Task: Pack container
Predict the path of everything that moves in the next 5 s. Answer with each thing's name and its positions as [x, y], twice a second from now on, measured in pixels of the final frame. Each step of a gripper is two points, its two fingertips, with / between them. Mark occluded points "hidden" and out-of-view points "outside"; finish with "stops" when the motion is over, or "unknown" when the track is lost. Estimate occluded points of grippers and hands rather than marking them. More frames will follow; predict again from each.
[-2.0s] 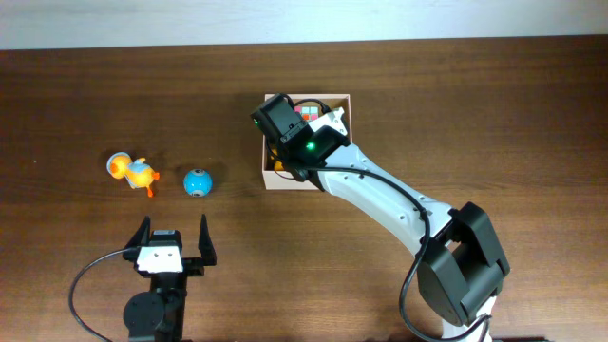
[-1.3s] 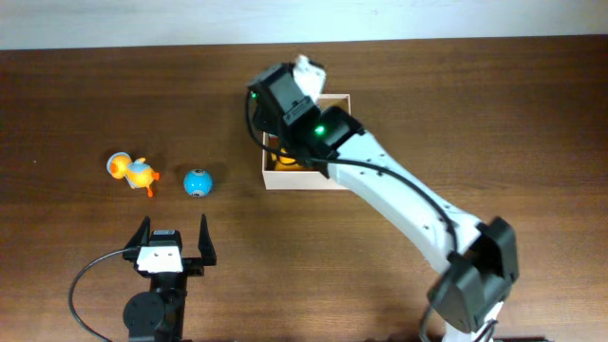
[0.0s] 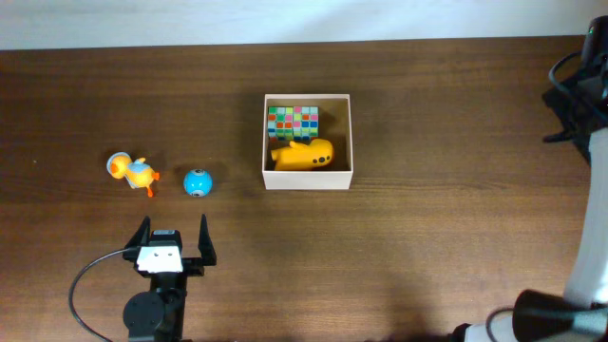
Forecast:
orange duck toy with blue cap: [134, 173] [134, 173] [134, 173] [134, 173] [134, 173] [134, 173] [134, 173] [134, 173] [134, 173] [136, 172] [187, 156]
robot's left gripper: [150, 218]/[202, 217] [150, 218]/[202, 216] [157, 212]/[209, 216] [149, 157]/[203, 160] [185, 153]/[229, 149] [132, 156]/[179, 136] [90, 181]/[124, 146] [116, 186]/[141, 151] [137, 187]/[156, 164] [148, 175]/[148, 175] [160, 152]/[160, 152]
robot's right gripper: [571, 103]/[606, 152] [537, 128]/[571, 167] stops

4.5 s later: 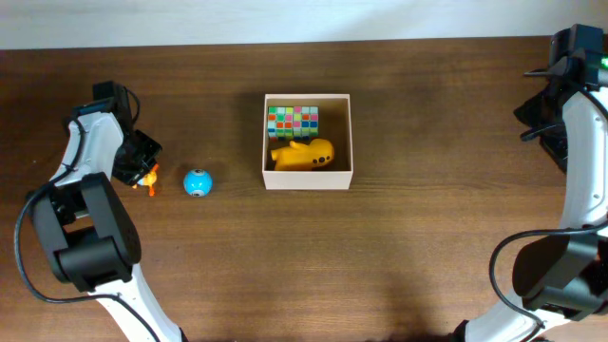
orange duck toy with blue cap: [136, 172] [187, 156] [238, 140] [289, 123] [327, 131] [331, 130] [331, 147] [332, 156] stops
robot's left gripper: [148, 175]/[148, 175] [160, 152]/[160, 152] [186, 114]/[186, 114] [286, 132]/[286, 132] [325, 148]/[325, 148] [325, 140]/[326, 140] [335, 144]/[335, 144] [330, 155]/[337, 156] [322, 153]/[346, 156] [300, 132]/[324, 133] [214, 86]/[242, 83]

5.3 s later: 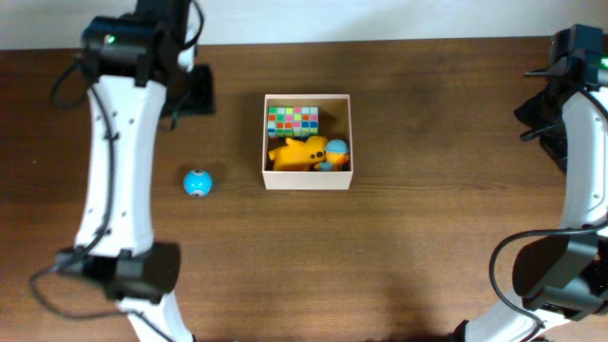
blue ball: [198, 182] [198, 182] [198, 182] [198, 182] [200, 182] [220, 149] [245, 108] [275, 79] [316, 94] [324, 95] [334, 100]
robot's left gripper: [181, 106]/[211, 103] [180, 163]/[219, 157] [181, 172]/[218, 166] [181, 185]/[216, 178] [187, 183]/[215, 177] [191, 182]/[212, 178] [203, 139]/[225, 133] [278, 69]/[297, 74] [308, 89]/[328, 93] [312, 87]/[331, 91] [324, 89]/[352, 97]

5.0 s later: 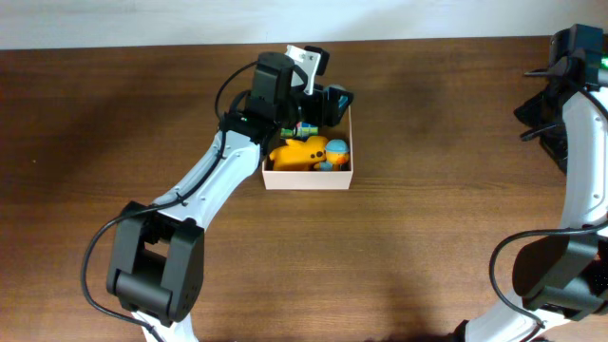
blue ball: [334, 100] [333, 128] stops
robot's left gripper: [324, 89]/[352, 97] [322, 89]/[354, 98] [234, 82]/[279, 87] [155, 109]/[213, 110] [150, 113]/[208, 113] [115, 142]/[174, 135] [113, 182]/[170, 171] [147, 215]/[197, 209] [149, 222]/[199, 216] stops

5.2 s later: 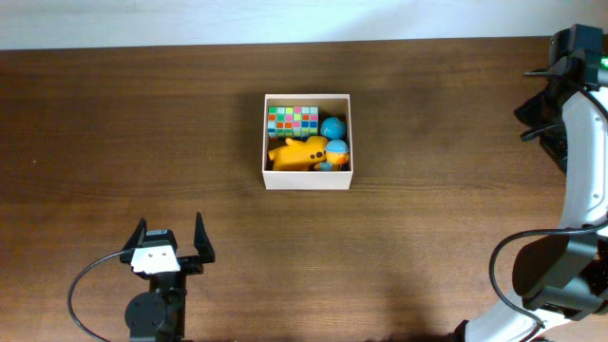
robot's right gripper: [536, 128]/[569, 167] [536, 128]/[569, 167] [528, 116]/[563, 157] [530, 129]/[575, 180] [496, 157]/[540, 183] [445, 199]/[493, 204] [421, 213]/[471, 209] stops

